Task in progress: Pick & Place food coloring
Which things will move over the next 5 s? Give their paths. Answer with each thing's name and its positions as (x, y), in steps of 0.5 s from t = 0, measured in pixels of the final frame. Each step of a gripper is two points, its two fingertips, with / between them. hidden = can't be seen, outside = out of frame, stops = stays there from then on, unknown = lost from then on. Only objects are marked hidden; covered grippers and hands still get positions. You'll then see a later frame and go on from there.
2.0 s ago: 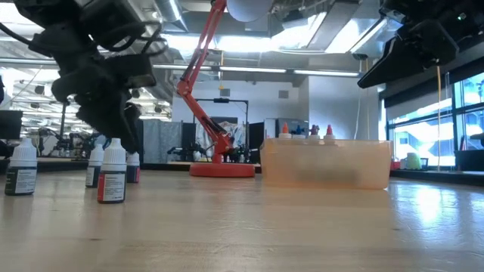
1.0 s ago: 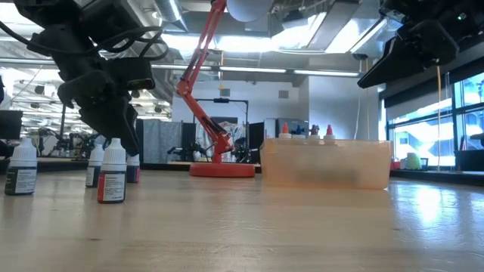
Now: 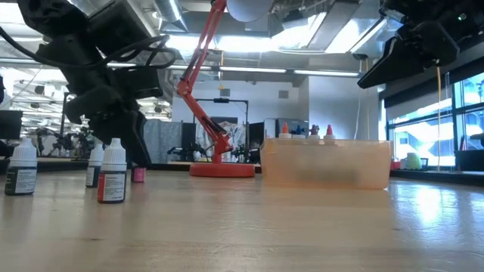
pink-label food coloring bottle: (138, 165) (148, 160) (204, 113) (260, 97) (285, 139) hidden hidden hidden hidden hidden hidden
robot's left gripper: (150, 166)/(148, 166) (151, 165)/(150, 165) (212, 98)/(213, 96) (285, 90)/(287, 90) (291, 142)/(293, 142) (289, 150)/(291, 151) (289, 156)/(291, 157) (290, 156)/(292, 157) (288, 153)/(292, 154) (237, 83)/(237, 79) (180, 69)/(171, 62)

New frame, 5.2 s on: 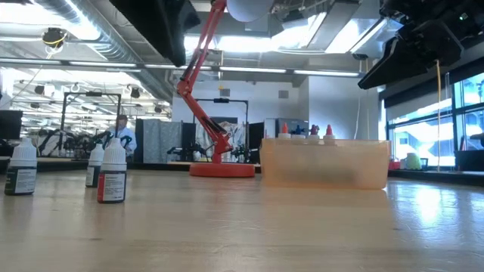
red-label food coloring bottle: (113, 173) (113, 173) (113, 173) (113, 173) (133, 166) (154, 160) (218, 129) (268, 117) (274, 133) (277, 144) (277, 151)
robot's left gripper: (181, 64)/(169, 56) (157, 130)/(126, 120) (144, 139)/(110, 131) (134, 156)/(106, 155) (132, 167)/(112, 168) (124, 168)/(114, 168) (236, 122)/(234, 124) (269, 112)/(271, 111) (280, 124)/(281, 123) (280, 137)/(281, 136) (278, 146)/(280, 145)

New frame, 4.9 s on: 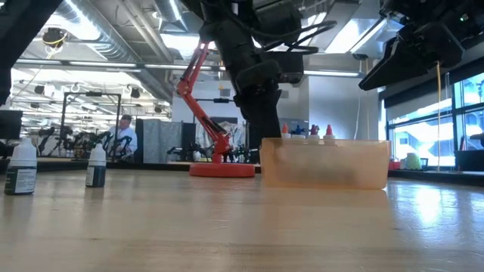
red-label food coloring bottle: (277, 150) (278, 156) (285, 171) hidden hidden hidden hidden hidden hidden hidden hidden
dark blue food coloring bottle: (96, 167) (96, 167) (96, 167) (96, 167) (96, 167) (96, 167) (96, 167) (96, 167) (96, 167) (154, 133) (252, 87)
robot's left gripper: (278, 146)/(279, 146) (278, 146)/(279, 145) (278, 146)/(280, 145) (273, 135)/(273, 133) (219, 64)/(219, 57) (161, 85)/(154, 75) (130, 126)/(114, 115) (115, 149)/(97, 145) (107, 163)/(92, 164) (146, 142)/(144, 142) (266, 59)/(267, 57)

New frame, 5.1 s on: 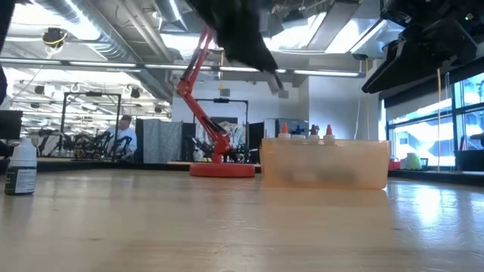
dark blue food coloring bottle: (273, 78) (282, 129) hidden hidden hidden hidden hidden hidden hidden hidden hidden
robot's left gripper: (274, 73)/(275, 71) (278, 135)/(279, 134) (277, 142)/(279, 141) (279, 141)/(282, 140) (220, 87)/(219, 82) (112, 136)/(108, 135) (74, 136)/(43, 137) (90, 134)/(62, 131) (59, 137)/(25, 128) (26, 167)/outside (41, 166)/(1, 161)

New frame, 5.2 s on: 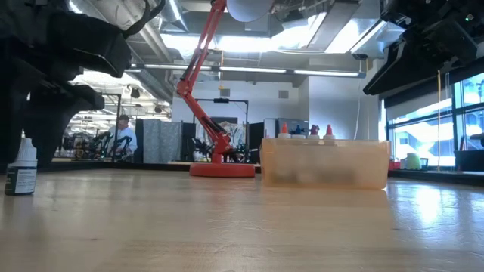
green-label food coloring bottle: (22, 168) (104, 133) (240, 74) (272, 93) (292, 113) (294, 132) hidden hidden hidden hidden hidden
robot's left gripper: (42, 165)/(6, 162) (37, 164)/(25, 163) (239, 69)/(238, 66) (294, 59)/(295, 57) (290, 107)/(292, 105) (297, 136)/(299, 135) (294, 142)/(296, 142) (292, 146)/(295, 145) (292, 145)/(296, 144) (275, 83)/(278, 78) (187, 44)/(186, 41)

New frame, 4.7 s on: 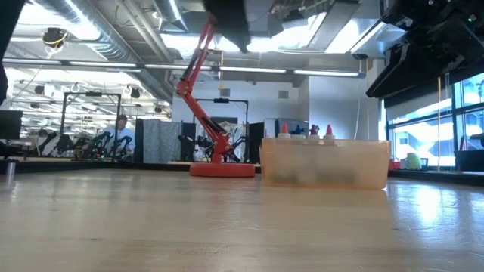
robot's left gripper: (248, 52)/(249, 46) (132, 52)/(132, 49) outside/(7, 115) outside outside outside outside outside outside outside outside

